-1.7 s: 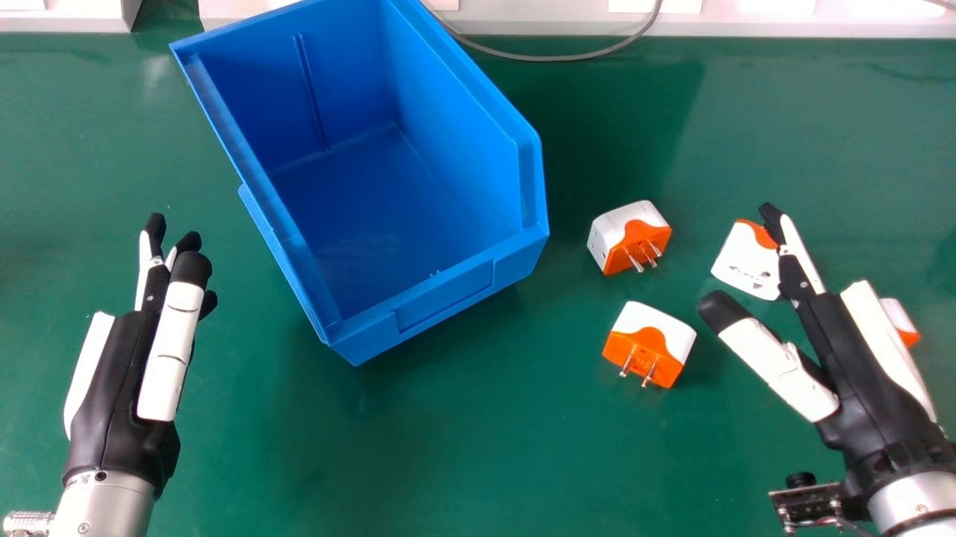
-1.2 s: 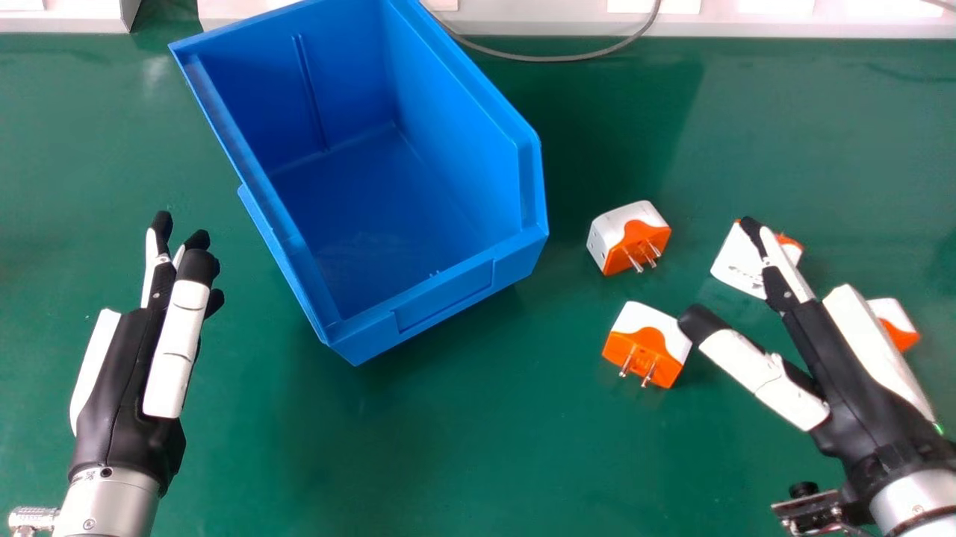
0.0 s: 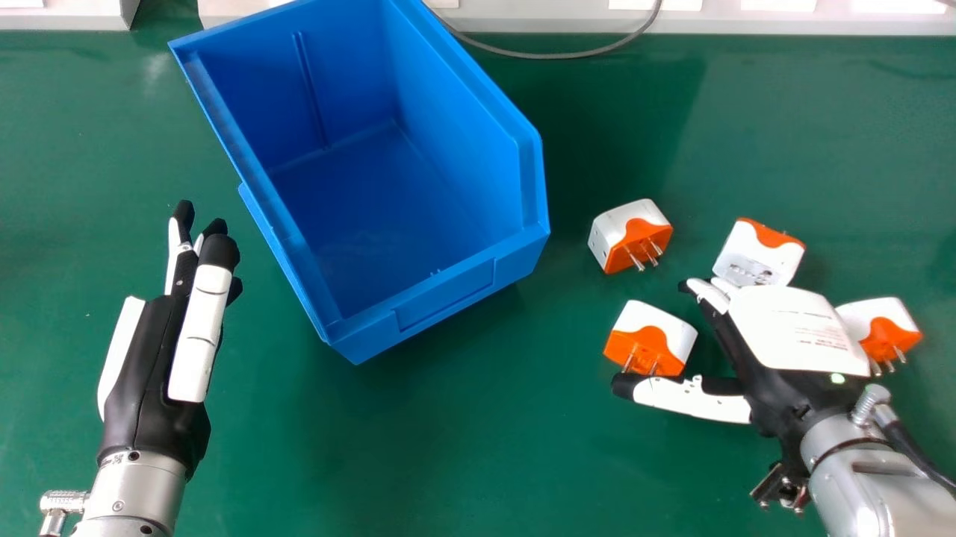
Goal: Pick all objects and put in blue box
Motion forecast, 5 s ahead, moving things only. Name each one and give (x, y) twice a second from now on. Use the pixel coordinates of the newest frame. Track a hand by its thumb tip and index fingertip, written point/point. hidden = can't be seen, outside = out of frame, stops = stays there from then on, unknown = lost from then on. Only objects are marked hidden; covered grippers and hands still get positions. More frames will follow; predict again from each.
white and orange plug adapter: (648, 345) (648, 345) (648, 345) (648, 345) (648, 345) (648, 345) (646, 344) (639, 349) (626, 349) (545, 291) (436, 196)
right robot hand: (618, 385)/(684, 286) (624, 395)/(682, 294) (629, 402)/(679, 296) (627, 395)/(674, 292) (617, 388)/(663, 288) (618, 385)/(651, 288) (625, 386)/(637, 293) (641, 405)/(631, 308) (628, 412)/(616, 306) (551, 356)/(529, 245) (452, 260)/(417, 152)

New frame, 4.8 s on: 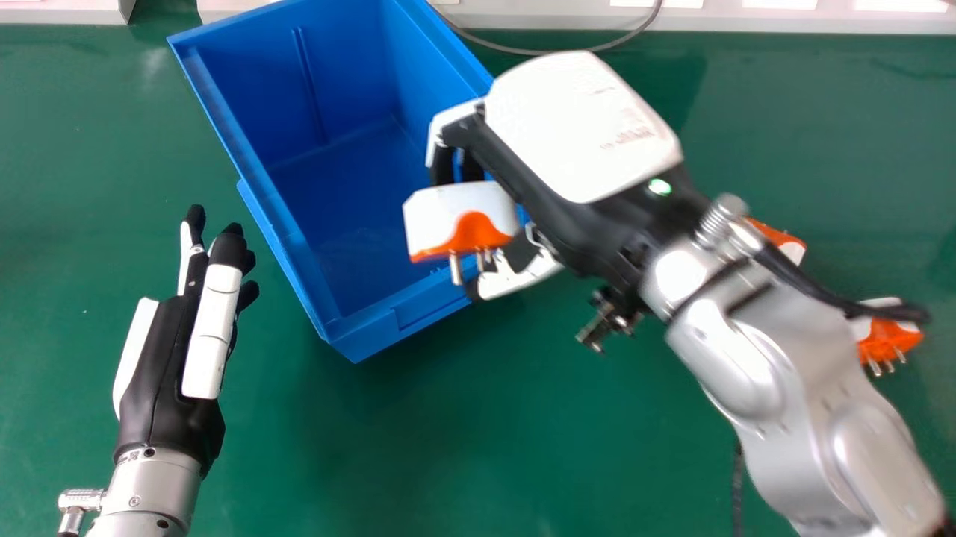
white and orange plug adapter: (462, 224) (385, 140) (378, 155) (395, 206) (424, 201) stops
right robot hand: (474, 289)/(441, 178) (408, 203)/(369, 100) (400, 203)/(362, 109) (396, 231)/(359, 105) (371, 239)/(353, 33) (492, 275)/(546, 64) (672, 308)/(796, 120) (776, 343)/(921, 201) (781, 359)/(906, 238) (783, 351)/(898, 258) (790, 343)/(897, 274)

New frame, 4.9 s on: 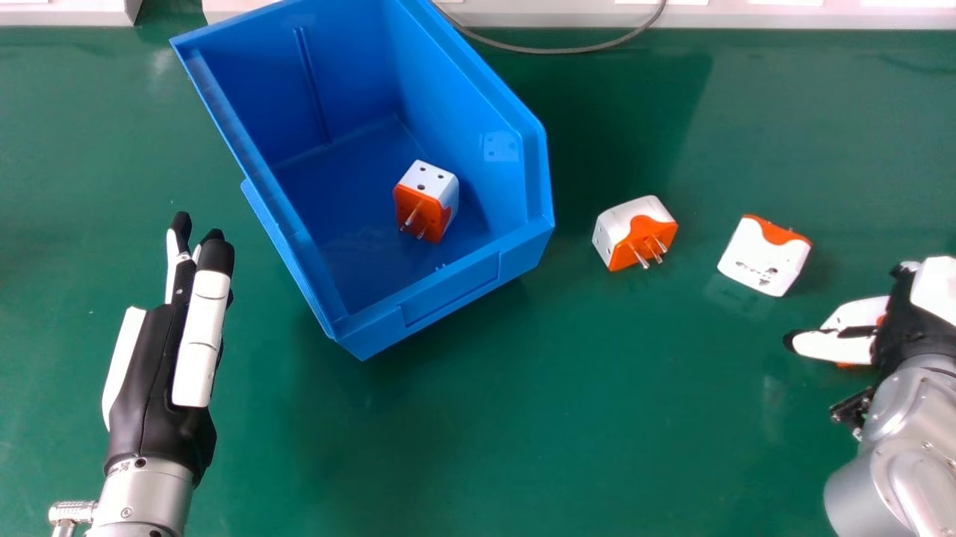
white and orange plug adapter: (869, 334) (869, 334) (869, 334) (871, 331) (862, 328) (808, 329) (754, 331) (663, 301) (530, 231) (441, 173) (403, 157)
right robot hand: (790, 342)/(898, 272) (789, 348)/(893, 283) (802, 334)/(893, 280) (805, 337)/(877, 284) (795, 342)/(851, 285) (737, 350)/(788, 280) (679, 358)/(725, 275) (587, 340)/(618, 235) (465, 286)/(468, 168) (394, 232)/(376, 129) (361, 200)/(334, 87)

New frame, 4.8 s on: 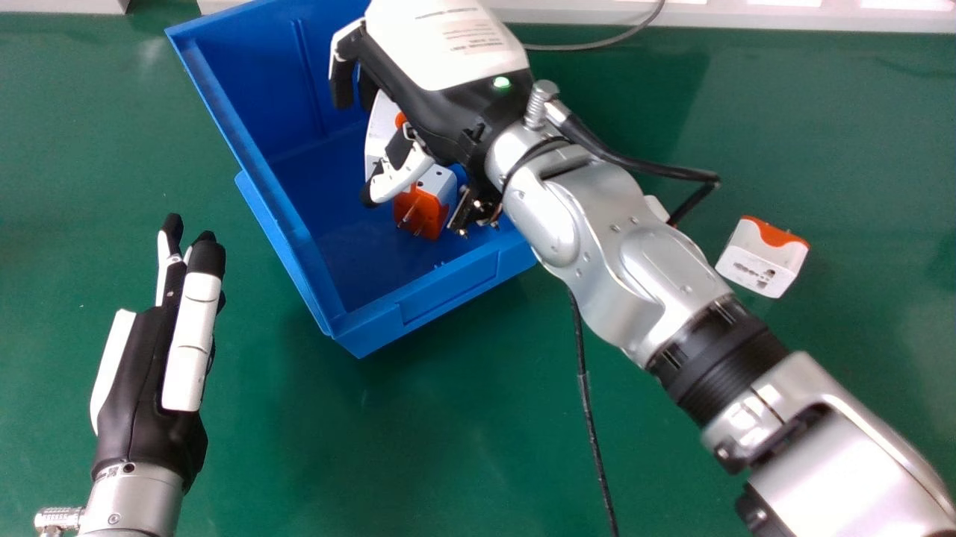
white and orange plug adapter: (408, 140) (395, 183) (383, 226) (378, 243) stops
right robot hand: (369, 197)/(342, 100) (348, 206)/(321, 68) (328, 214)/(300, 35) (350, 254)/(338, 51) (402, 313)/(415, 98) (662, 307)/(765, 108) (758, 306)/(846, 137) (756, 306)/(816, 166) (744, 311)/(790, 188) (745, 313)/(785, 201) (744, 310)/(779, 209)

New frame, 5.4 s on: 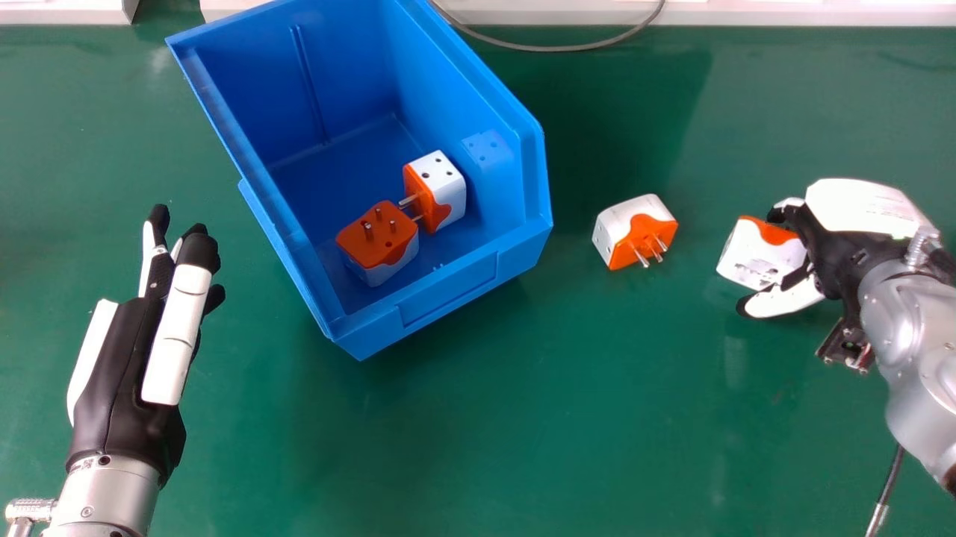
white and orange plug adapter: (378, 243) (378, 243) (378, 243) (378, 243) (378, 243) (378, 243) (378, 243) (378, 243) (369, 240) (347, 233) (338, 230)
white and orange plug adapter: (760, 257) (760, 257) (765, 258) (771, 257) (763, 248) (639, 224) (493, 179) (402, 143) (408, 175) (427, 233) (430, 231)
left robot hand: (200, 240)/(160, 210) (196, 243)/(157, 212) (192, 244)/(153, 211) (191, 243)/(152, 210) (193, 239)/(154, 206) (207, 230)/(162, 200) (220, 224)/(171, 194) (226, 226)/(178, 195) stops
right robot hand: (744, 307)/(774, 216) (742, 295)/(769, 204) (745, 291)/(763, 199) (757, 304)/(760, 214) (755, 300)/(745, 203) (631, 292)/(616, 169) (486, 260)/(462, 122) (396, 217)/(367, 96) (379, 225)/(359, 103) (347, 248)/(333, 78) (414, 297)/(410, 75)

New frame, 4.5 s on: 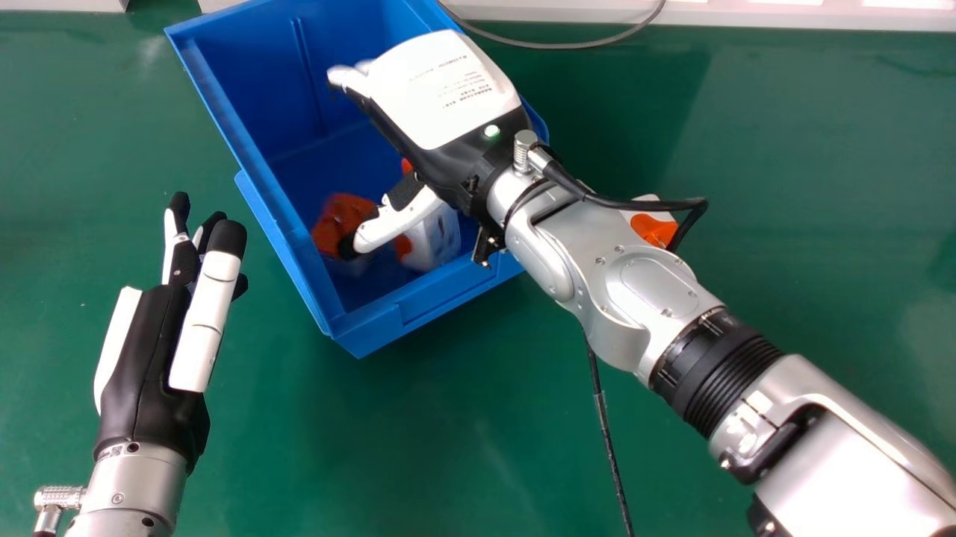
left robot hand: (229, 228)/(181, 198) (231, 224)/(182, 195) (232, 218)/(183, 189) (230, 215)/(180, 186) (232, 217)/(182, 190) (231, 221)/(180, 193) (225, 222)/(173, 193) (224, 226)/(171, 196) (224, 231)/(170, 201) (218, 234)/(164, 201) (213, 242)/(159, 206)
right robot hand: (347, 248)/(333, 78) (414, 297)/(410, 75) (515, 337)/(533, 76) (625, 315)/(669, 101) (624, 309)/(650, 132) (628, 310)/(643, 177) (629, 303)/(645, 188) (619, 291)/(635, 183) (606, 279)/(621, 178) (620, 280)/(621, 198) (632, 283)/(627, 207)

